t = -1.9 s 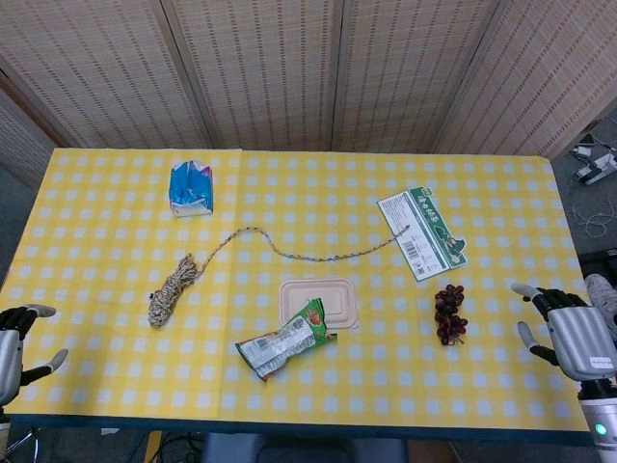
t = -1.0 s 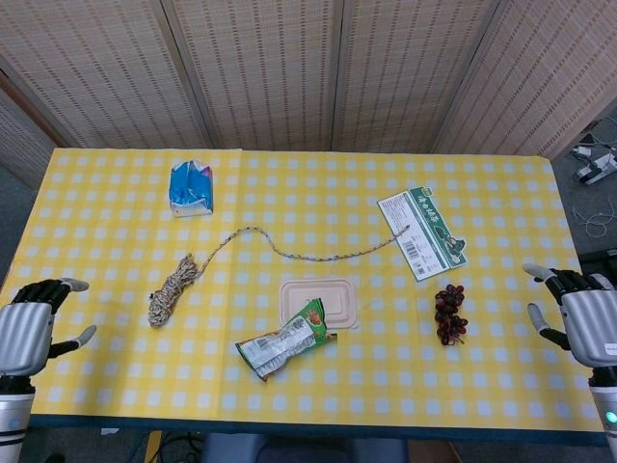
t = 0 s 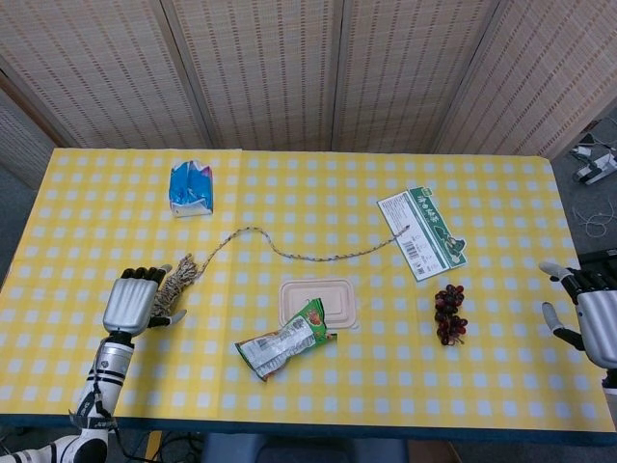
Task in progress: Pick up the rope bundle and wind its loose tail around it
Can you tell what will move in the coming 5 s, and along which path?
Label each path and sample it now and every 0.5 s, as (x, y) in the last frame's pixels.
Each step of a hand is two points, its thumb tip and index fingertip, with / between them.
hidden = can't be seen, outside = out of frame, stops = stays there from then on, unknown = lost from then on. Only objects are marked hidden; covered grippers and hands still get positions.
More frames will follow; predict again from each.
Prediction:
speckled rope bundle: (174, 289) (174, 289) (174, 289) (174, 289) (173, 287) (170, 285) (174, 283) (179, 268) (187, 248) stops
left robot hand: (185, 312)/(171, 267) (178, 311)/(161, 274) (177, 310)/(158, 277) (175, 308)/(157, 284) (174, 306)/(156, 287) (171, 299)/(155, 286) (169, 297)/(157, 281) (174, 283)/(162, 266) (182, 265)/(170, 246) (185, 259)/(173, 238) (183, 261)/(171, 240)
right robot hand: (546, 304)/(540, 264) (548, 306)/(544, 268) (552, 308)/(548, 269) (554, 309)/(550, 271) (555, 310)/(550, 272) (556, 310)/(551, 272) (557, 310)/(552, 272) (552, 308)/(547, 269) (505, 294)/(493, 261) (437, 271)/(424, 246) (389, 256)/(379, 235)

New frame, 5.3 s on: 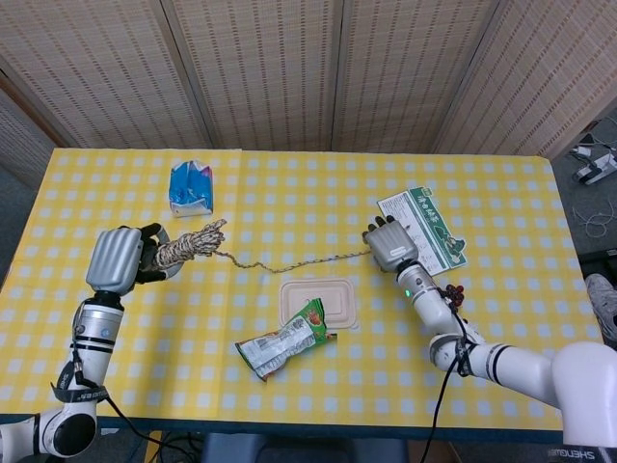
speckled rope bundle: (188, 247) (189, 249) (186, 249) (183, 250) (180, 246) (178, 235) (191, 218) (229, 235) (266, 255) (294, 250) (293, 240)
left robot hand: (181, 263)/(170, 242) (183, 265)/(171, 244) (180, 266)/(168, 245) (178, 266)/(166, 247) (175, 262)/(162, 243) (173, 252)/(159, 233) (184, 237)/(171, 219) (219, 251)/(208, 233) (257, 270)/(247, 250) (289, 268)/(276, 245) (282, 256)/(273, 231)
right robot hand: (374, 256)/(364, 235) (365, 255)/(355, 233) (363, 255)/(353, 234) (361, 254)/(353, 239) (360, 252)/(354, 240) (357, 249)/(352, 238) (338, 244)/(334, 235) (299, 241)/(296, 235) (273, 218)/(270, 211) (285, 198)/(282, 192) (306, 197)/(304, 191)

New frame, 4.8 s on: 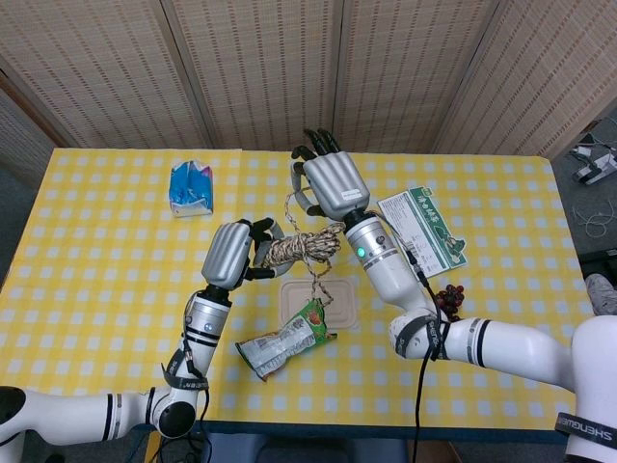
speckled rope bundle: (303, 247) (280, 229) (246, 205) (226, 189) (211, 183) (223, 208) (246, 237) (267, 260) (278, 265) (267, 246) (255, 229)
left robot hand: (291, 263)/(282, 238) (269, 244)/(259, 220) (237, 228)/(228, 202) (223, 212)/(203, 193) (210, 211)/(191, 186) (213, 226)/(201, 202) (232, 251)/(225, 227) (253, 270)/(247, 247) (263, 275)/(257, 250) (257, 260)/(247, 235) (246, 250)/(238, 220)
right robot hand: (298, 194)/(296, 188) (319, 202)/(317, 196) (327, 232)/(324, 227) (323, 260)/(319, 254) (307, 280)/(302, 274) (275, 275)/(270, 269) (261, 255)/(256, 249) (269, 235)/(265, 229) (281, 227)/(278, 221) (286, 228)/(282, 222) (294, 229)/(291, 224)

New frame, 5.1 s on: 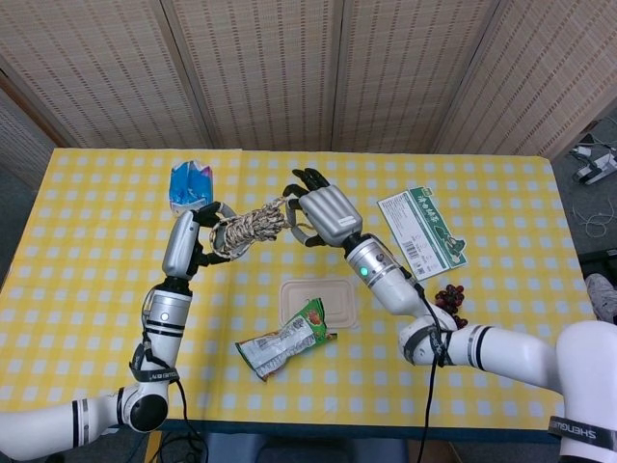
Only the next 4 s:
speckled rope bundle: (254, 227) (242, 208) (222, 188) (205, 174) (208, 179) (223, 198) (225, 211) (218, 211) (215, 213)
left robot hand: (245, 249)/(237, 218) (239, 236)/(226, 203) (220, 215)/(206, 188) (204, 203)/(189, 178) (205, 204)/(191, 181) (214, 217)/(202, 193) (215, 228)/(204, 202) (207, 227)/(197, 201) (204, 229)/(193, 204)
right robot hand: (295, 230)/(292, 224) (299, 240)/(296, 234) (309, 252)/(305, 246) (313, 261)/(309, 255) (316, 265)/(309, 254) (337, 258)/(311, 215) (390, 244)/(372, 187) (456, 273)/(448, 216) (495, 319)/(497, 264)

